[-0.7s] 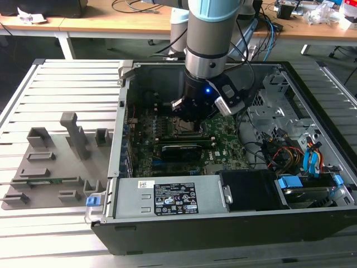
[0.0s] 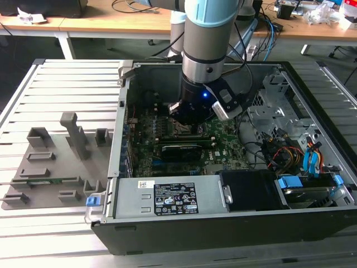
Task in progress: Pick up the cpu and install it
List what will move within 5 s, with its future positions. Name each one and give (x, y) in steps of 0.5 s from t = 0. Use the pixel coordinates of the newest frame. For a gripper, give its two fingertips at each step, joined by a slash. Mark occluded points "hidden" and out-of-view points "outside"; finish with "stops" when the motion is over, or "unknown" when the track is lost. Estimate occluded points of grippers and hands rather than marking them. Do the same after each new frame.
gripper: (193, 135)/(193, 135) (190, 134)/(190, 134) (187, 134)/(187, 134) (179, 138)/(178, 138) (174, 139)/(174, 139) (172, 139)/(172, 139) (172, 138)/(172, 138) (172, 138)/(172, 138) (172, 138)/(172, 138) (172, 137)/(172, 137) (174, 135)/(174, 135)

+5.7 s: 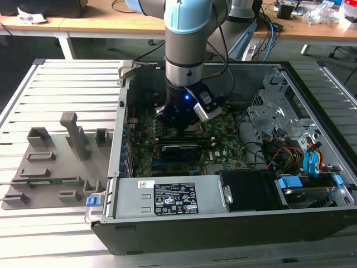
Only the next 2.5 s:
metal CPU socket cover: (181, 121) (185, 123) stops
gripper: (180, 137)/(180, 137) (185, 136)/(185, 136) (188, 135)/(188, 135) (189, 133)/(189, 133) (189, 129)/(189, 129) (189, 124)/(189, 124)

